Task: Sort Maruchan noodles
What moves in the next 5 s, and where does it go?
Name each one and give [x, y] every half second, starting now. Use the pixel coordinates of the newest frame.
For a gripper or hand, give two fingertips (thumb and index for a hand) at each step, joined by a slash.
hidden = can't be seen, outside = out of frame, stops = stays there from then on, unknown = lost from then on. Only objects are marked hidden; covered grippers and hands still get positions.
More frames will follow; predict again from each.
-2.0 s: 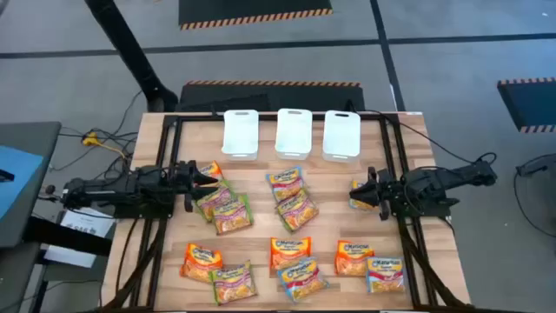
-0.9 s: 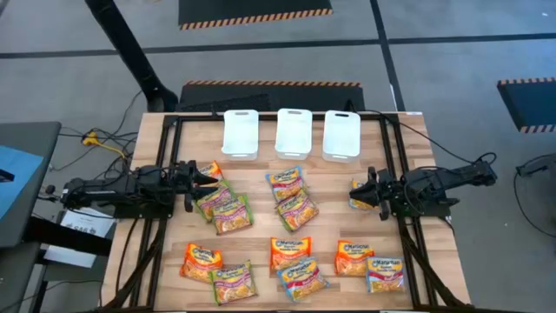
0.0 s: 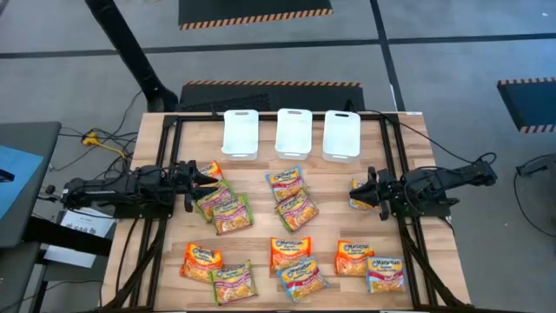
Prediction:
robot's left gripper: [219, 182]/[218, 189] [219, 182]/[218, 189] [219, 182]/[218, 189] [219, 182]/[219, 188] [218, 180]/[219, 183] [218, 177]/[218, 179] [208, 155]/[205, 158] [196, 146]/[192, 150] [194, 135]/[194, 141] [218, 147]/[219, 154] [224, 153]/[226, 159]
robot's right gripper: [350, 197]/[349, 193] [350, 197]/[349, 193] [350, 197]/[349, 193] [350, 197]/[349, 193] [350, 196]/[349, 192] [358, 180]/[356, 176] [387, 154]/[386, 149] [396, 140]/[394, 128] [357, 135]/[359, 124] [333, 157]/[337, 150] [315, 178]/[320, 171]

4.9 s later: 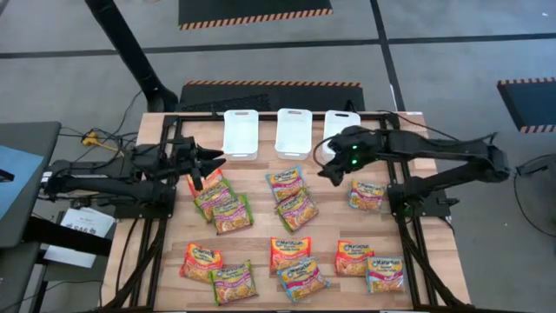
green Maruchan noodle packet: [297, 210] [297, 210] [297, 211] [297, 212] [296, 214] [297, 213] [300, 208] [306, 195] [315, 164] [336, 127] [340, 120]
robot's right gripper: [317, 175]/[322, 169] [309, 190]/[315, 184] [302, 197]/[308, 191] [300, 204]/[305, 198] [303, 204]/[303, 203] [304, 205]/[304, 205] [307, 194]/[307, 194] [312, 182]/[312, 182] [326, 154]/[326, 154] [348, 117]/[348, 117] [349, 113]/[350, 113]

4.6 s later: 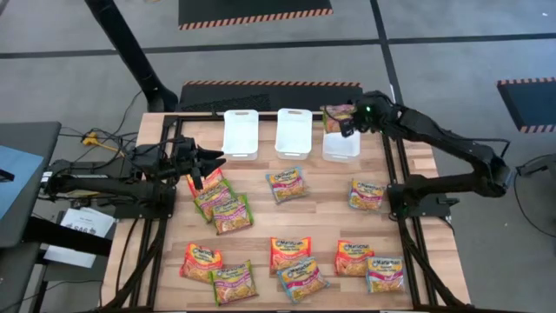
robot's right gripper: [351, 114]/[351, 114] [348, 113]/[348, 112] [345, 115]/[346, 115] [346, 115]/[352, 112] [350, 114]/[358, 111] [355, 118]/[363, 115] [349, 126]/[357, 123] [345, 131]/[352, 128] [345, 128]/[353, 126] [340, 126]/[347, 123] [334, 122]/[340, 118]

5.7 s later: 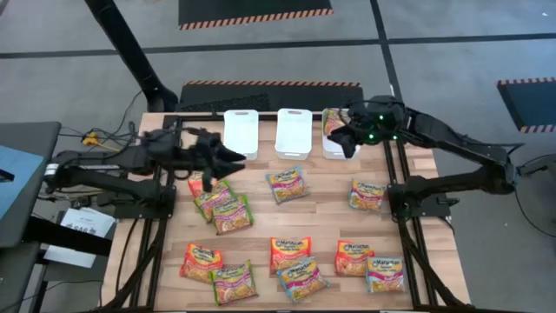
orange Maruchan noodle packet: [290, 255] [290, 255] [290, 255] [290, 255] [290, 255] [290, 255] [290, 255] [290, 256] [291, 255] [290, 244] [285, 221]
robot's left gripper: [248, 159]/[247, 166] [267, 186]/[267, 192] [278, 210]/[278, 216] [281, 228]/[281, 233] [280, 233]/[280, 239] [278, 233]/[278, 239] [280, 239]/[280, 246] [281, 243]/[280, 249] [281, 244]/[281, 246] [281, 236]/[281, 236] [275, 217]/[275, 217]
robot's right gripper: [326, 137]/[330, 132] [322, 148]/[325, 141] [321, 151]/[323, 144] [321, 151]/[323, 145] [321, 151]/[323, 145] [321, 151]/[323, 145] [321, 151]/[323, 145] [321, 152]/[323, 146] stops

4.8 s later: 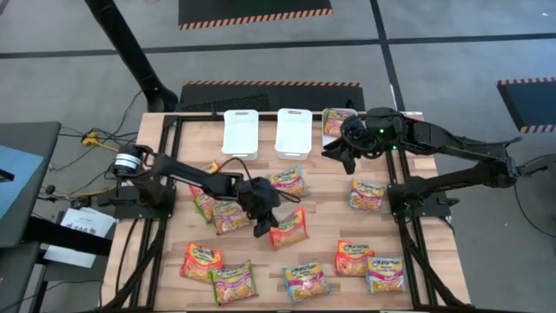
orange Maruchan noodle packet: [288, 230] [281, 209] [283, 207] [283, 203] [284, 199] [284, 199] [287, 196] [290, 184] [289, 139] [292, 97] [288, 94]
human hand: outside outside outside outside outside outside outside outside outside [337, 309]/[344, 299] [330, 301]/[335, 288]
robot's left gripper: [278, 224]/[278, 224] [275, 209]/[275, 209] [275, 208]/[275, 208] [277, 202]/[277, 202] [281, 199]/[281, 199] [283, 194]/[283, 194] [282, 192]/[283, 193] [281, 166]/[282, 170] [260, 132]/[263, 137] [253, 118]/[255, 122] [247, 110]/[250, 114]
robot's right gripper: [321, 154]/[323, 148] [315, 162]/[315, 153] [296, 181]/[293, 168] [291, 196]/[288, 185] [288, 200]/[284, 188] [289, 195]/[288, 194] [289, 194]/[289, 193] [295, 181]/[295, 181] [293, 132]/[293, 132] [302, 90]/[302, 90] [293, 85]/[293, 85]

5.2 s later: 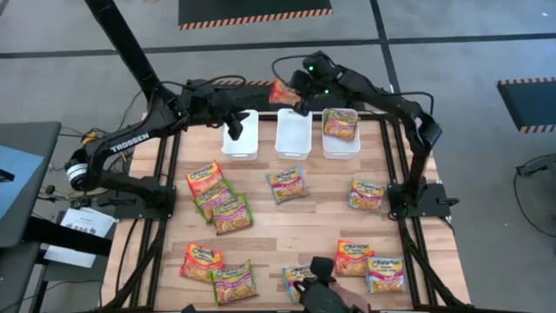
orange Maruchan noodle packet: [287, 93] [289, 109] [293, 111] [295, 111] [295, 113] [295, 114] [296, 114] [297, 118] stops
robot's left gripper: [245, 109]/[249, 113] [242, 107]/[245, 111] [241, 105]/[244, 109] [240, 106]/[243, 111] [240, 106]/[243, 111] [240, 106]/[243, 111] [240, 106]/[243, 111] [240, 106]/[243, 111] [239, 105]/[241, 110] [237, 113]/[239, 116] [245, 131]/[246, 134]
robot's right gripper: [293, 91]/[293, 91] [293, 111]/[293, 110] [299, 107]/[299, 107] [298, 112]/[298, 111] [298, 105]/[298, 105] [298, 112]/[298, 112] [301, 108]/[301, 107] [299, 110]/[300, 104] [296, 103]/[298, 96] [306, 100]/[309, 94] [314, 106]/[317, 98]

